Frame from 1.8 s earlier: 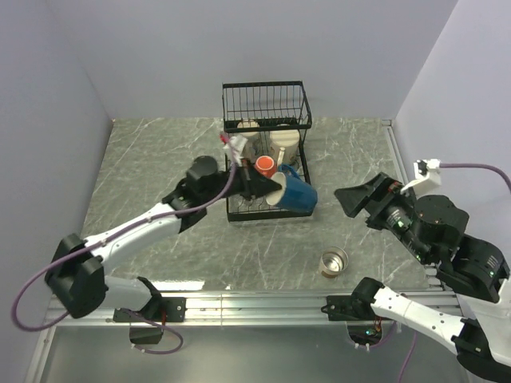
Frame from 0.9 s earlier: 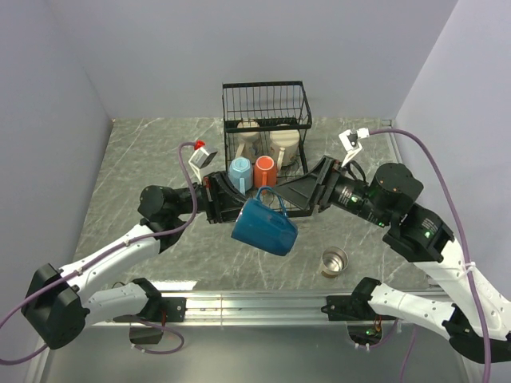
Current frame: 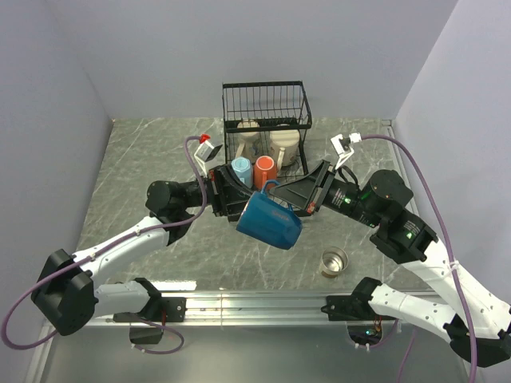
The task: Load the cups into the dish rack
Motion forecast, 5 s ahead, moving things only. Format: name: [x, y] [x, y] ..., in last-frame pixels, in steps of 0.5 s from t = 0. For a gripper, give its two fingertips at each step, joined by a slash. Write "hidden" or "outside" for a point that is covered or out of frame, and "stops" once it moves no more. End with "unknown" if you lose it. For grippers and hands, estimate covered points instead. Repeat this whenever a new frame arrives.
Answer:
dark blue mug: [270, 219] [279, 221] [293, 182] [290, 173] [292, 178] [298, 196] [291, 193] [288, 186] stops
robot's left gripper: [266, 204]/[266, 204] [248, 186]/[252, 187] [218, 199]/[237, 194] [207, 204]/[229, 202] [213, 208]/[234, 207] [219, 212]/[239, 211] [221, 213]/[240, 212] [221, 216]/[240, 215] [222, 219]/[240, 218] [241, 215]/[261, 218] [297, 244]/[321, 256]
robot's right gripper: [270, 190]/[271, 190] [281, 191]/[282, 191] [299, 159]/[302, 160] [295, 161]/[299, 162] [296, 161]/[299, 162] [305, 184]/[308, 185] [298, 183]/[301, 184] [299, 172]/[313, 180] [311, 174]/[324, 184] [340, 169]/[354, 181] [351, 194]/[367, 207]

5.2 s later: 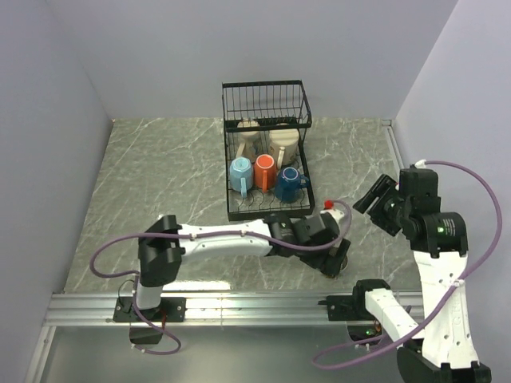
cream and brown metal-lined cup: [334, 262] [334, 262] [334, 262] [332, 261] [314, 248] [284, 224] [275, 217] [274, 210] [278, 206] [279, 195] [273, 181]
robot's left gripper: [312, 257]/[337, 272] [304, 261]/[331, 273] [303, 252]/[329, 261] [311, 253]/[326, 258] [303, 250]/[304, 250] [277, 215]/[278, 215] [271, 214]/[271, 214] [276, 209]/[275, 209] [278, 206]/[278, 206] [242, 198]/[253, 192] [203, 219]/[222, 212]
robot's right gripper: [355, 205]/[373, 219] [360, 215]/[379, 228] [361, 214]/[380, 227] [360, 213]/[380, 226] [358, 210]/[378, 222] [313, 193]/[322, 208] [308, 186]/[308, 200] [288, 196]/[289, 209] [283, 196]/[285, 208] [288, 182]/[293, 194] [271, 169]/[290, 176]

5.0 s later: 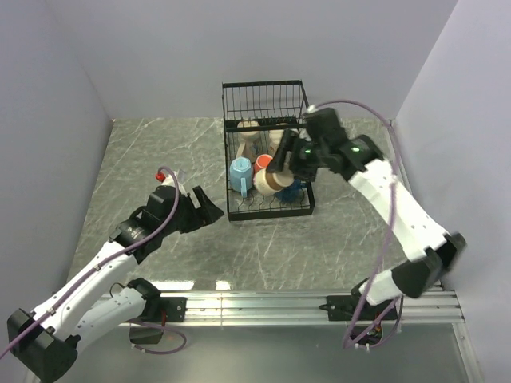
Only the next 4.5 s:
cream and brown metal-lined cup: [273, 180] [271, 194] [267, 198] stops
robot's left gripper: [202, 219]/[222, 212] [194, 225]/[216, 220] [195, 227]/[217, 223] [197, 222]/[219, 219] [192, 215]/[217, 210] [173, 198]/[200, 192] [162, 198]/[189, 188] [155, 203]/[183, 192] [140, 207]/[168, 198] [135, 199]/[159, 187]
robot's right gripper: [269, 170]/[288, 177] [264, 185]/[284, 188] [258, 188]/[278, 191] [253, 193]/[278, 195] [245, 160]/[274, 164] [321, 217]/[339, 220] [349, 224]/[365, 228] [345, 227]/[361, 229] [343, 228]/[359, 229] [328, 229]/[346, 229]

